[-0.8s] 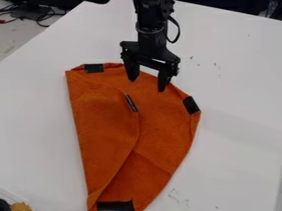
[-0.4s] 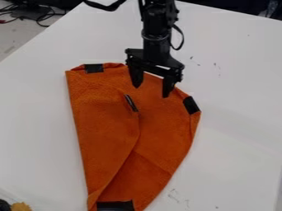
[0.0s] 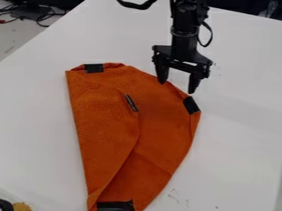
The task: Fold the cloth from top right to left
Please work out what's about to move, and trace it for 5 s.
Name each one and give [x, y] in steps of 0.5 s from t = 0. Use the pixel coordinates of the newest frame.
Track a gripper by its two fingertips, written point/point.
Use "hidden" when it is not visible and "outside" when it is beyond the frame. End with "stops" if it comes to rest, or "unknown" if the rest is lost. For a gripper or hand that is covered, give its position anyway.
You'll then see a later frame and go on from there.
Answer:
orange cloth: [130, 130] [130, 130] [132, 130] [136, 128] [139, 128] stops
black robot gripper: [162, 84]/[190, 93] [178, 99]/[209, 107] [189, 107]/[217, 114] [193, 107]/[208, 109] [197, 106]/[202, 105] [195, 105]/[200, 105] [189, 104]/[202, 106] [188, 105]/[213, 109] [187, 105]/[215, 111] [189, 105]/[203, 107] [192, 102]/[199, 102]

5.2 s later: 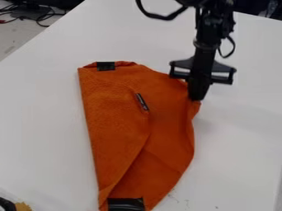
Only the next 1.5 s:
orange cloth: [139, 128] [134, 131] [129, 134] [120, 139]
black robot gripper: [193, 100]/[199, 100] [166, 97]/[171, 97] [124, 123]/[129, 122] [105, 125]/[118, 125]

